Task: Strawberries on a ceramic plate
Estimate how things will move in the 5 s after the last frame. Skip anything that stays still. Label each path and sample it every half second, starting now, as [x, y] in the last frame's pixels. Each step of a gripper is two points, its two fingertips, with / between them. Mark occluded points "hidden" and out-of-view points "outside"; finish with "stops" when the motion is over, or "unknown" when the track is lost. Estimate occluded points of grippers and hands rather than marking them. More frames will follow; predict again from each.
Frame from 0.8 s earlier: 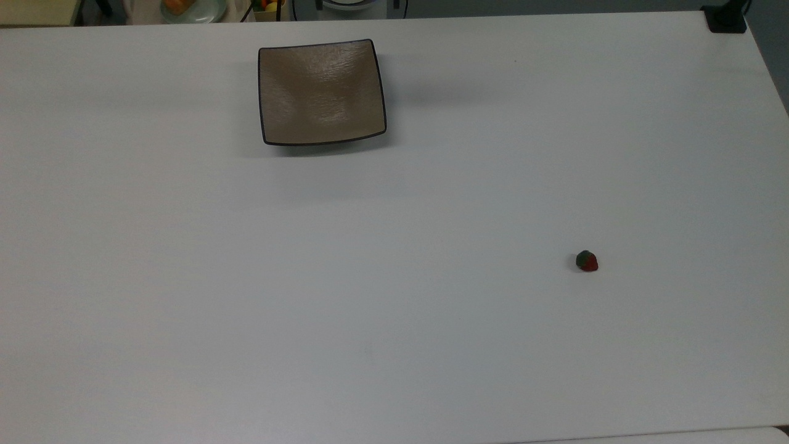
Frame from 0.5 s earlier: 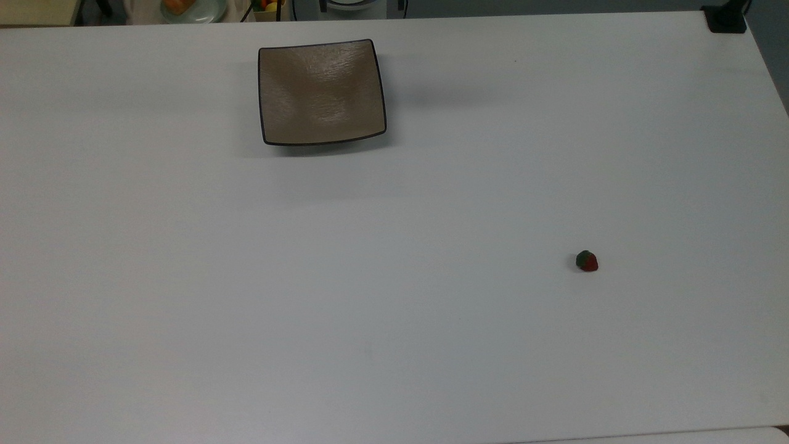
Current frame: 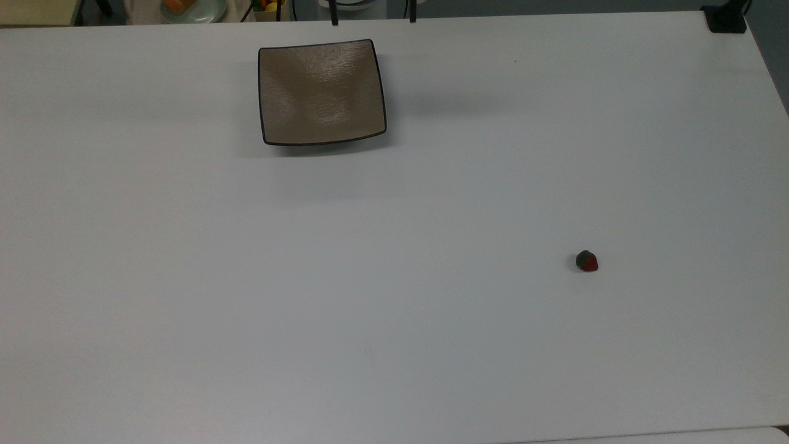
gripper: [340, 21]/[410, 19] [372, 78]/[440, 77] [420, 124]/[486, 120] [442, 151]/[505, 145] [499, 191]/[560, 179] [545, 221]/[602, 204] [559, 248]/[611, 229] [567, 261]/[612, 241] [577, 267]/[600, 256] [579, 268]/[601, 257] [583, 269]/[598, 261]

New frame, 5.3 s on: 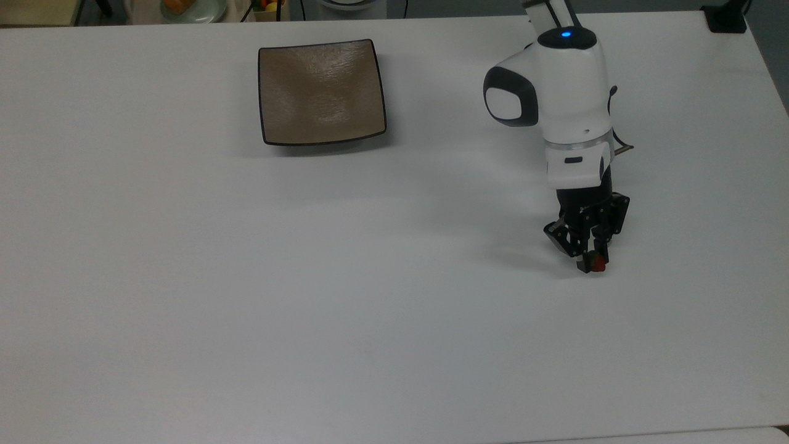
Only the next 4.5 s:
red strawberry: [595, 261] [566, 234] [493, 143] [391, 63] [347, 56] [334, 62] [320, 72] [313, 84] stops
gripper: [586, 270]/[602, 262] [561, 245]/[579, 238] [482, 148]/[503, 146] [376, 62]/[398, 59] [334, 59]/[353, 53] [323, 63]/[341, 58] [305, 69]/[327, 63] [290, 69]/[342, 55] [292, 41]/[353, 35] [307, 26]/[374, 24]

